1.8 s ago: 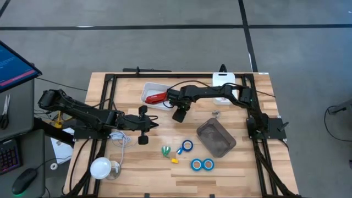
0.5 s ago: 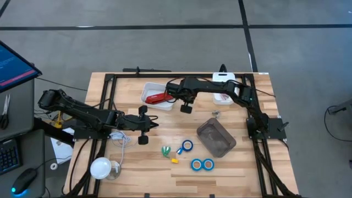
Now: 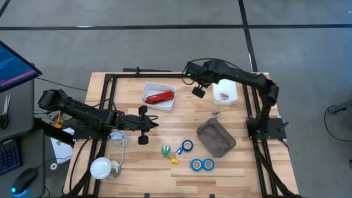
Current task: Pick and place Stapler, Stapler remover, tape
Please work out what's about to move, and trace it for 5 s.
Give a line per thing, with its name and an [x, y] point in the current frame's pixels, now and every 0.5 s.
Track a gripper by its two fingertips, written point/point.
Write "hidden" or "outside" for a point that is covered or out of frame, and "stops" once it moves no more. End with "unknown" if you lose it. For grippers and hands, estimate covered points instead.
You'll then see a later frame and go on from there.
robot's right gripper: [204, 80]/[204, 80] [219, 85]/[219, 85] [225, 91]/[225, 91] [224, 93]/[224, 92] [223, 90]/[224, 89] [223, 94]/[223, 93] [222, 112]/[222, 111] [218, 109]/[218, 109] [218, 110]/[218, 110] [214, 110]/[213, 109] [215, 113]/[214, 110]

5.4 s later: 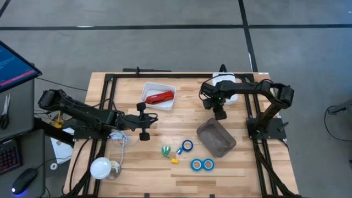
robot's right gripper: [214, 111]/[213, 108] [215, 110]/[214, 106] [223, 111]/[222, 106] [221, 117]/[220, 108] [220, 116]/[218, 109] [221, 115]/[220, 112] [221, 115]/[221, 111] [213, 106]/[212, 102] [216, 91]/[216, 87] [219, 86]/[219, 83] [218, 91]/[218, 88]

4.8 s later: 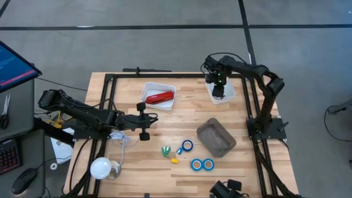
dark blue tape roll: [188, 146] [188, 146] [188, 146] [188, 146] [188, 146] [188, 146] hidden hidden hidden [195, 136] hidden
robot's right gripper: [218, 90]/[218, 87] [218, 89]/[219, 83] [215, 86]/[216, 81] [206, 108]/[206, 106] [184, 130]/[184, 130] [187, 139]/[186, 134] [188, 142]/[187, 138] [187, 145]/[187, 142] [189, 145]/[188, 142] [190, 139]/[189, 138] [204, 130]/[204, 129]

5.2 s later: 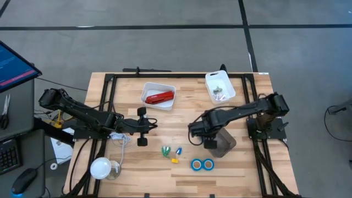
robot's right gripper: [208, 132]/[208, 131] [211, 136]/[211, 135] [211, 137]/[211, 134] [218, 134]/[218, 130] [201, 148]/[201, 144] [200, 161]/[200, 157] [195, 163]/[196, 159] [194, 164]/[194, 159] [195, 164]/[196, 159] [194, 159]/[194, 157] [205, 138]/[205, 137]

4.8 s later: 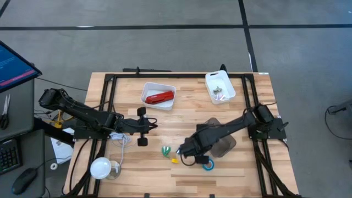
light blue tape roll: hidden [185, 143] [200, 137] [210, 137] hidden hidden hidden [212, 137] stops
robot's left gripper: [158, 126]/[158, 126] [158, 126]/[158, 126] [157, 126]/[157, 126] [157, 126]/[157, 126] [157, 126]/[157, 126] [158, 126]/[158, 126] [158, 130]/[158, 130] [159, 132]/[159, 132] [161, 141]/[161, 141] [165, 140]/[165, 141] [176, 139]/[176, 139]
robot's right gripper: [201, 145]/[201, 144] [205, 131]/[205, 130] [209, 128]/[209, 127] [211, 134]/[211, 131] [212, 133]/[213, 125] [199, 124]/[199, 123] [197, 122]/[197, 122] [199, 112]/[199, 112] [199, 108]/[199, 108] [199, 111]/[199, 110] [199, 112]/[199, 112]

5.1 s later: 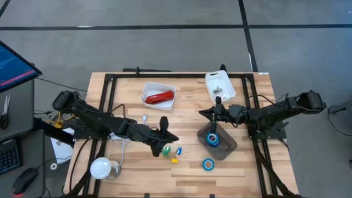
robot's left gripper: [179, 138]/[179, 138] [177, 141]/[177, 141] [177, 144]/[177, 144] [177, 143]/[177, 143] [177, 142]/[177, 142] [167, 144]/[167, 144] [167, 144]/[167, 144] [171, 147]/[171, 147] [169, 148]/[172, 151] stops

